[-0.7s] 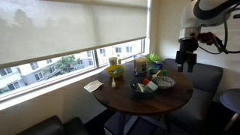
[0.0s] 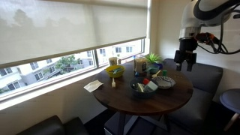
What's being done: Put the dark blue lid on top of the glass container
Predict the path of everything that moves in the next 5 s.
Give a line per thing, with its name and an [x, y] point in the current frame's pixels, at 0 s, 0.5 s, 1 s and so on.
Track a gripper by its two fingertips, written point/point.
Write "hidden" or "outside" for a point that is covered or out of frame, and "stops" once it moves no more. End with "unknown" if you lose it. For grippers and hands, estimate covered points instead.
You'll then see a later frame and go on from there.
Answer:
dark blue lid: [158, 66] [158, 66] [158, 66] [158, 66] [158, 66] [158, 66] [158, 66] [158, 66] [158, 66] [158, 66] [157, 61]
gripper: [189, 72]/[179, 71] [201, 66]/[189, 66] [205, 66]/[191, 65] [194, 59]/[183, 57] [189, 57]/[178, 55] [183, 58]/[173, 55] [180, 60]/[170, 59] [178, 61]/[168, 60] [172, 63]/[163, 61] [167, 66]/[162, 65] [164, 66]/[162, 66]

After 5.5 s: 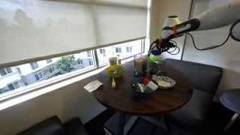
dark blue lid: [156, 53] [147, 43] [145, 48] [144, 51] [144, 52] [142, 53] [140, 53] [140, 54] stops
gripper: [161, 54]/[160, 54] [152, 44]/[151, 44] [147, 50]/[147, 50] [149, 52]/[149, 52] [151, 52]/[150, 52] [147, 53]/[147, 53] [144, 53]/[144, 53] [145, 54]/[144, 54] stops

